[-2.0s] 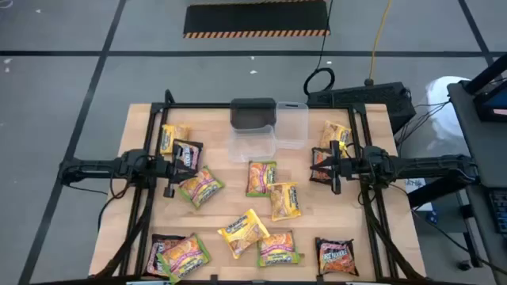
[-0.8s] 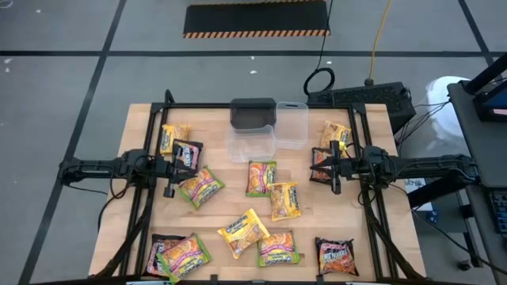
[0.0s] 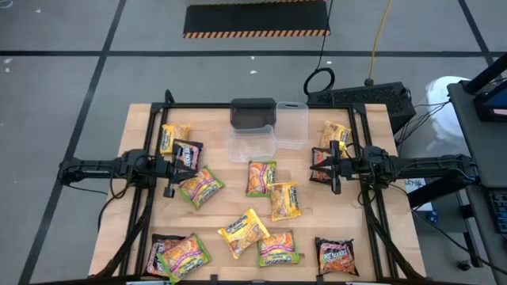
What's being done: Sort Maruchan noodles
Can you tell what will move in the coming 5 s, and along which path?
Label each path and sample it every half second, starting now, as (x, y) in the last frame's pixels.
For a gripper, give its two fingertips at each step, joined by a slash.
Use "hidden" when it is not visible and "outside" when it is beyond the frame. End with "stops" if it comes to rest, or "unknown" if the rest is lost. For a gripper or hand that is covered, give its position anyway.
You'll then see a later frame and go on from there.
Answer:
robot's right gripper: (309, 168)/(309, 168) (310, 167)/(310, 167) (311, 166)/(311, 166) (302, 161)/(302, 161) (299, 164)/(299, 164) (299, 164)/(299, 164) (304, 167)/(304, 167) (296, 180)/(296, 180) (289, 181)/(288, 175) (291, 187)/(290, 182) (295, 182)/(293, 177)

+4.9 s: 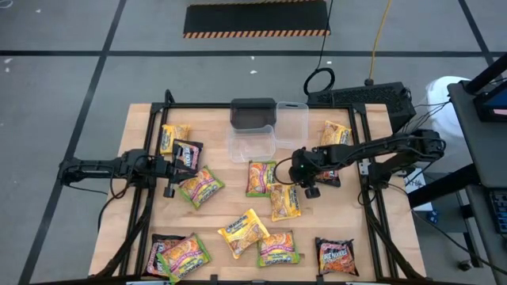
robot's left gripper: (199, 174)/(198, 178) (199, 174)/(198, 178) (199, 174)/(198, 178) (199, 174)/(198, 178) (199, 174)/(198, 178) (199, 174)/(198, 178) (199, 174)/(198, 178) (198, 174)/(198, 178) (194, 165)/(192, 169) stops

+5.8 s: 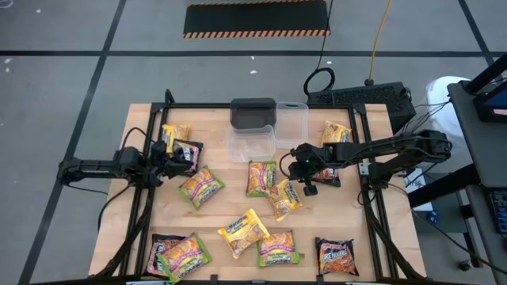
robot's left gripper: (195, 165)/(192, 168) (205, 162)/(203, 165) (231, 177)/(231, 182) (254, 196)/(253, 201) (265, 193)/(266, 199) (268, 191)/(268, 197) (267, 186)/(268, 191) (268, 189)/(268, 195) (268, 189)/(268, 195) (268, 187)/(269, 192) (269, 191)/(269, 196)

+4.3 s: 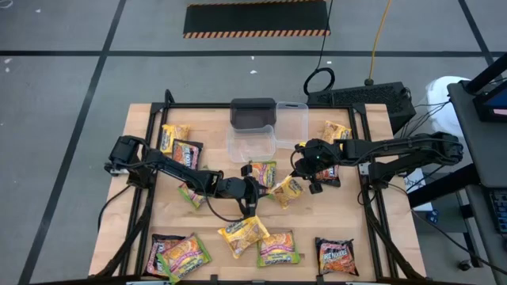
yellow Maruchan noodle packet: (286, 191) (287, 191) (286, 191) (287, 191) (287, 190) (287, 189) (286, 187) (286, 184) (282, 181) (275, 178) (274, 171)
robot's left gripper: (268, 189)/(268, 194) (269, 188)/(269, 193) (269, 190)/(269, 196) (272, 192)/(272, 198) (273, 191)/(273, 196) (273, 191)/(273, 191) (275, 190)/(275, 190) (277, 187)/(277, 187) (278, 175)/(278, 175) (277, 158)/(277, 158) (275, 150)/(275, 150)
robot's right gripper: (290, 176)/(290, 176) (290, 176)/(290, 176) (290, 176)/(290, 176) (290, 176)/(290, 176) (290, 176)/(290, 176) (290, 176)/(290, 176) (290, 176)/(290, 176) (288, 175)/(288, 175) (286, 170)/(286, 170) (283, 167)/(283, 167) (281, 160)/(281, 160)

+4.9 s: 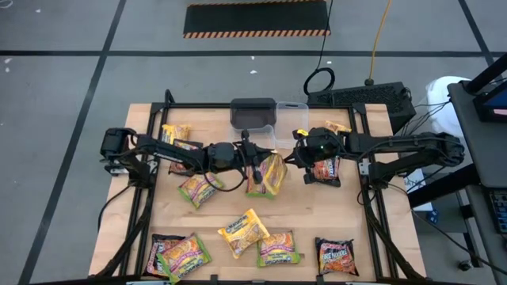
yellow Maruchan noodle packet: (273, 173) (277, 162) (278, 155) (279, 152) (279, 151) (276, 150) (272, 141) (272, 139) (269, 137) (265, 134) (259, 129)
robot's left gripper: (275, 152)/(275, 152) (272, 141)/(272, 141) (271, 138)/(271, 138) (271, 137)/(271, 137) (271, 137)/(271, 137) (271, 133)/(271, 133) (268, 127)/(268, 127) (266, 126)/(266, 126) (266, 126)/(266, 126) (263, 125)/(263, 125) (256, 122)/(256, 122)
robot's right gripper: (281, 162)/(281, 162) (280, 148)/(280, 148) (281, 143)/(281, 143) (279, 140)/(279, 140) (278, 141)/(278, 137) (278, 142)/(278, 136) (277, 135)/(278, 128) (276, 133)/(277, 127) (279, 127)/(280, 121) (287, 119)/(290, 113) (291, 120)/(293, 114)

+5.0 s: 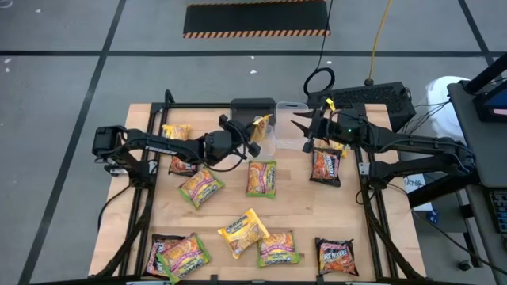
yellow Maruchan noodle packet: (259, 129) (254, 124) (253, 127) (254, 128) (260, 126) (266, 124) (268, 127) (274, 134) (278, 138) stops
robot's left gripper: (256, 122)/(256, 122) (251, 120)/(251, 120) (251, 124)/(251, 124) (255, 124)/(255, 124) (255, 118)/(255, 118) (275, 120)/(275, 120) (277, 127)/(277, 127) (285, 141)/(285, 141) stops

